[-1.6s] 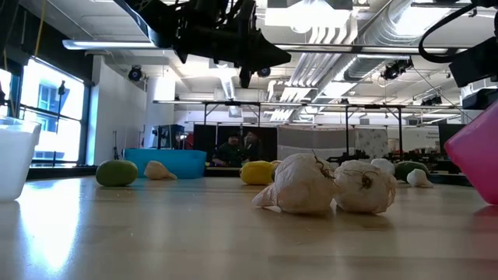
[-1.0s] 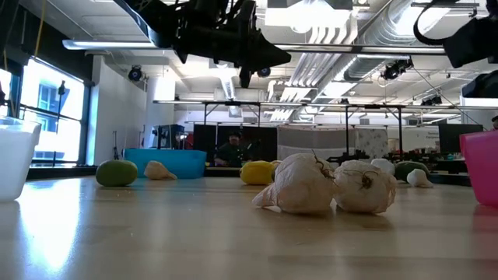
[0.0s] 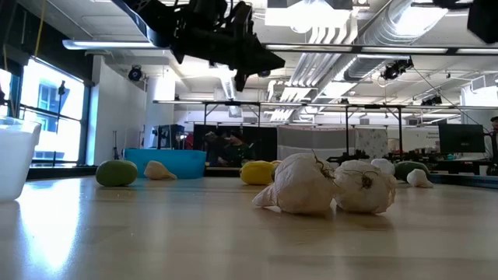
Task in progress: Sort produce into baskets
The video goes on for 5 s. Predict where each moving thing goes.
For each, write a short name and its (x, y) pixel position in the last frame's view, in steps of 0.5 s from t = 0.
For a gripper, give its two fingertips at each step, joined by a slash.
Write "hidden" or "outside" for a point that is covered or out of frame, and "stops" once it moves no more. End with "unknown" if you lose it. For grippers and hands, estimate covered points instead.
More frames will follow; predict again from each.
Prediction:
robot's left gripper: (284, 64)/(284, 64) (276, 65)/(276, 65) (276, 66)/(276, 66) (276, 66)/(276, 66) (276, 66)/(276, 66) (276, 66)/(276, 66) (275, 67)/(275, 67) (275, 68)/(275, 68) (274, 69)/(274, 69) (274, 69)/(274, 69) (271, 72)/(271, 72)
robot's right gripper: outside outside outside outside outside outside outside outside outside (451, 126)/(451, 126) (477, 149)/(477, 149)

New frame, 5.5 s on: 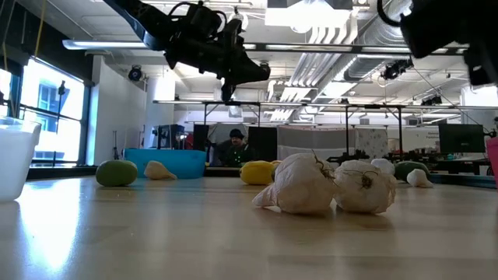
pink plastic basket: (496, 161) (490, 163) (484, 165) stops
yellow lemon: (258, 173) (258, 173) (258, 173) (258, 173) (258, 173) (258, 173) (258, 173) (258, 173) (258, 173) (258, 173) (261, 157)
robot's left gripper: (269, 77)/(269, 77) (265, 75)/(265, 75) (263, 77)/(263, 77) (260, 79)/(260, 79) (255, 80)/(255, 80) (255, 80)/(255, 80) (250, 98)/(250, 98) (240, 131)/(242, 126) (239, 157)/(245, 151) (245, 177)/(252, 175) (250, 175)/(257, 174)
robot's right gripper: outside outside (471, 146)/(471, 146) (417, 100)/(417, 100) outside outside (414, 97)/(414, 97) (362, 109)/(362, 110) (359, 111)/(359, 111) (356, 110)/(356, 110) (352, 109)/(352, 109)

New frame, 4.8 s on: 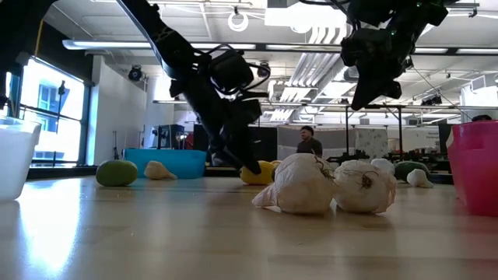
yellow lemon: (258, 173) (267, 132) (277, 92) (280, 51) (282, 10) (284, 1) (285, 0) hidden hidden hidden hidden
robot's left gripper: (250, 175)/(258, 174) (249, 174)/(252, 172) (270, 107)/(271, 100) (282, 30)/(281, 20) (283, 10)/outside (283, 5)/outside outside outside outside outside (295, 14)/outside
robot's right gripper: (356, 110)/(356, 110) (339, 102)/(340, 102) (301, 62)/(305, 70) outside/(295, 14) outside outside outside outside outside outside outside

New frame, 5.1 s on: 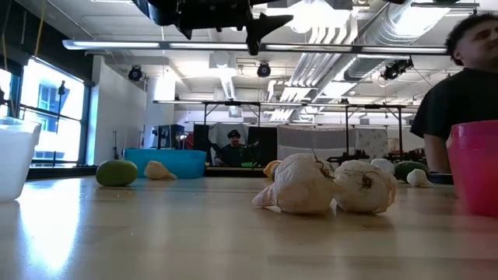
robot's left gripper: (294, 17)/outside (293, 24)/(293, 6) (292, 29)/(292, 11) (291, 32)/(292, 15) (291, 33)/(292, 16) (291, 34)/(292, 17) (290, 34)/(292, 18) (283, 46)/(283, 45) (269, 72)/(269, 72) (264, 82)/(264, 82) (264, 83)/(264, 83)
robot's right gripper: outside (488, 70)/outside outside outside outside outside (428, 108)/(430, 109) (362, 97)/(363, 97) (319, 96)/(319, 96) (305, 105)/(305, 105) (290, 137)/(293, 139)

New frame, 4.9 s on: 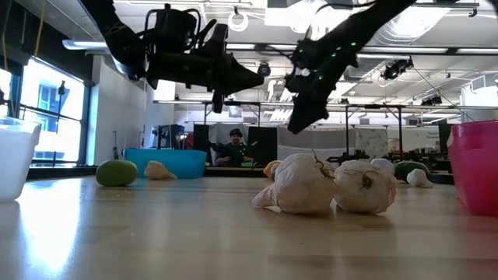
orange oblong produce: (279, 170) (279, 170) (279, 168) (285, 152) (326, 119) (411, 86) (467, 74) (479, 93) (490, 112) hidden hidden
garlic bulb: (282, 173) (282, 173) (272, 173) (259, 173) stops
robot's left gripper: (264, 82)/(264, 82) (264, 83)/(264, 83) (264, 85)/(264, 85) (264, 86)/(264, 86) (263, 87)/(263, 87) (263, 87)/(263, 87) (261, 92)/(261, 92) stops
robot's right gripper: (291, 132)/(294, 134) (282, 157)/(282, 156) (287, 176)/(288, 175) (292, 149)/(295, 151) (317, 130)/(326, 135) (410, 78)/(423, 90) outside outside outside outside (448, 84)/(448, 86)

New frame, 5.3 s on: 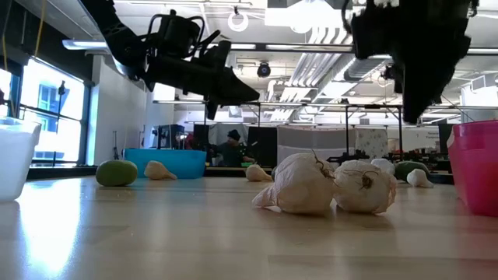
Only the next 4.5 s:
robot's left gripper: (260, 97)/(260, 97) (261, 97)/(261, 97) (260, 98)/(260, 98) (260, 98)/(260, 98) (261, 96)/(261, 96) (262, 95)/(262, 95) (257, 106)/(257, 106) (182, 120)/(186, 120) (162, 142)/(165, 148) (157, 158)/(160, 164)
robot's right gripper: (409, 123)/(409, 123) (446, 133)/(446, 133) outside outside (455, 90)/(455, 90) (387, 123)/(387, 123) (383, 148)/(383, 148) (356, 125)/(356, 125) (357, 128)/(357, 128) (365, 136)/(365, 136)

